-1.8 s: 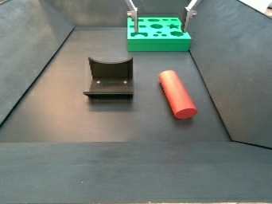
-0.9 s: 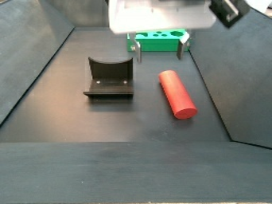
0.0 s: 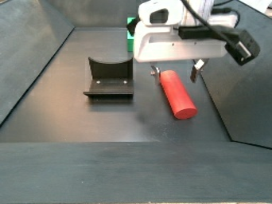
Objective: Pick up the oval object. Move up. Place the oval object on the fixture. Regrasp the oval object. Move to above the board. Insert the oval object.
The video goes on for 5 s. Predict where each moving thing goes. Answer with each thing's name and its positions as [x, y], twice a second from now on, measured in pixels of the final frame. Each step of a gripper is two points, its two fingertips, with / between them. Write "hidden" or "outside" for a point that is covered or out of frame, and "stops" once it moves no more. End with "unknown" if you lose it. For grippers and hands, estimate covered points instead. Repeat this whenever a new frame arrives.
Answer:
red oval peg: [177, 94] [177, 94] [178, 95] [179, 89] [181, 83] [182, 77] [185, 62] [192, 41] [186, 30] [160, 32] [142, 33]
gripper: [159, 84]/[190, 81] [159, 93]/[188, 91] [168, 95]/[181, 94] [169, 96]/[182, 94] [167, 91]/[180, 90] [170, 78]/[184, 77] [172, 63]/[187, 63] [176, 45]/[192, 44] [170, 31]/[187, 32] [150, 32]/[166, 34] [134, 34]/[149, 35]

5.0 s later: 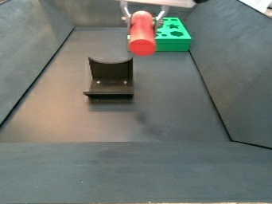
red oval peg: [142, 33] [124, 26] [111, 23] [112, 33] [112, 43] [112, 54] [110, 64] stops
gripper: [134, 34]/[149, 35] [116, 26]/[131, 28] [104, 20]/[121, 22] [101, 18]/[117, 19] [103, 27]/[119, 27] [104, 53]/[118, 52] [103, 64]/[116, 64] [95, 64]/[124, 63] [90, 43]/[122, 44] [90, 27]/[125, 27] [110, 27]/[145, 28]

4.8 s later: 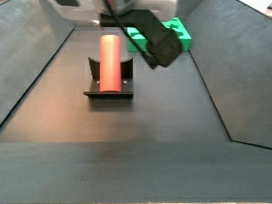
gripper: [102, 27]/[137, 28] [121, 27]/[156, 28] [139, 39]/[168, 43] [141, 39]/[166, 46] [144, 41]/[162, 48] [146, 43]/[157, 48] [149, 45]/[153, 46] [141, 45]/[141, 46] [130, 45]/[129, 46] [122, 45]/[119, 46] [116, 45]/[111, 46]

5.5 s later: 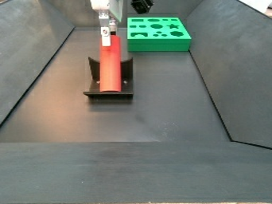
red oval peg: [110, 63] [110, 63] [110, 63] [110, 63] [110, 63] [110, 63] [111, 62] [113, 56] [114, 50] [119, 29] [122, 14]
gripper: [112, 46]/[107, 46] [112, 46]/[107, 46] [112, 46]/[107, 46] [112, 46]/[107, 46] [112, 46]/[107, 46] [112, 46]/[107, 46] [112, 46]/[107, 46] [112, 46]/[107, 46] [114, 35]/[111, 35] [118, 11]/[116, 9] outside

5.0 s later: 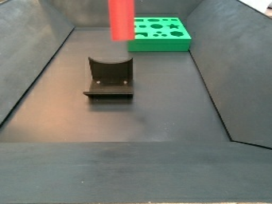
red oval peg: [122, 14] [142, 4] [150, 0] hidden hidden hidden hidden hidden hidden hidden hidden

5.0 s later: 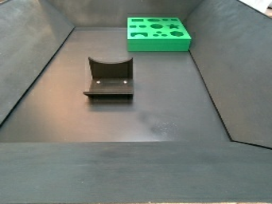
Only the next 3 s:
red oval peg: hidden [159, 1] [159, 2] [157, 3] [156, 6] [155, 7] [154, 8]

